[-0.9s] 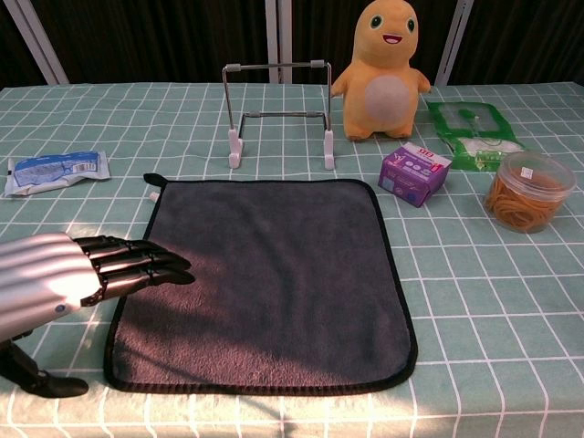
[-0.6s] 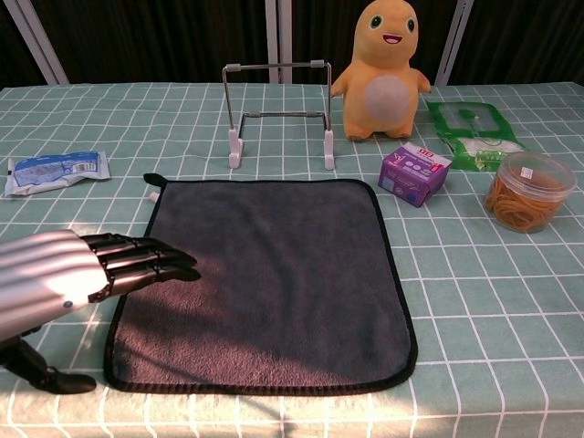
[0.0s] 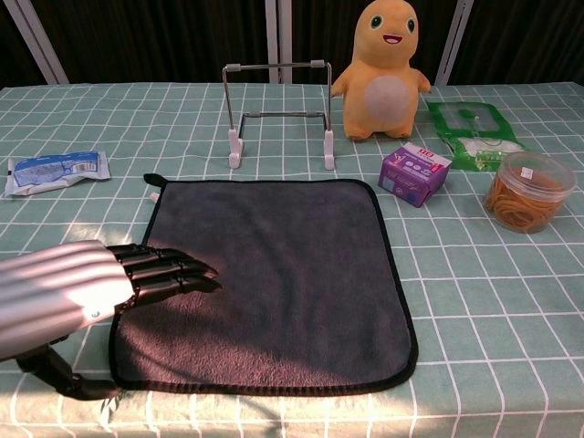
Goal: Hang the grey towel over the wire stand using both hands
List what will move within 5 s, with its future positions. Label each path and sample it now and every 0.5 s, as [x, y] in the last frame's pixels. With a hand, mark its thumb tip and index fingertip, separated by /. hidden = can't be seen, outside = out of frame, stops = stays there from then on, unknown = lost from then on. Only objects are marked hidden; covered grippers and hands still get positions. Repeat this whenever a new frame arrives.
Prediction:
grey and blue towel: [265, 284] [266, 281] [266, 279] [267, 278] [277, 272] [288, 259] [286, 240] [284, 233] [283, 230] [278, 198] [272, 135]
left robot hand: [120, 391]/[222, 287] [144, 355]/[217, 294] [135, 339]/[189, 306] [149, 326]/[170, 316] [172, 282]/[184, 276] [204, 214]/[212, 210] [215, 170]/[222, 164] [210, 159]/[221, 151] [202, 157]/[214, 147] [179, 139]/[188, 120] [159, 73]/[166, 55]
right robot hand: outside outside outside outside outside [520, 348]/[458, 219] [444, 380]/[383, 241] [394, 358]/[352, 255] [387, 320]/[384, 293] [400, 217]/[407, 209] [386, 82]/[394, 69]

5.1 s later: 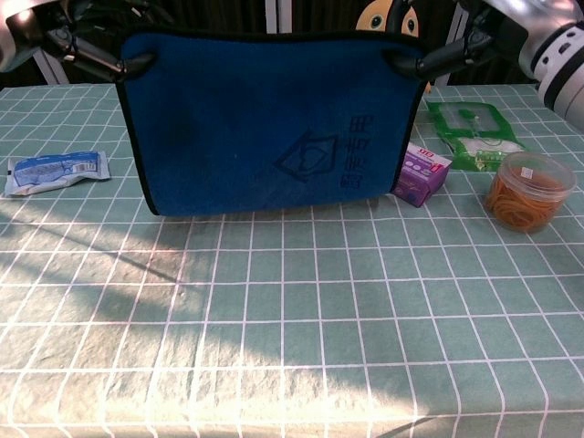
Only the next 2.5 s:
grey and blue towel: [271, 121] [271, 89] [273, 71] [275, 70] [274, 103] [281, 115]

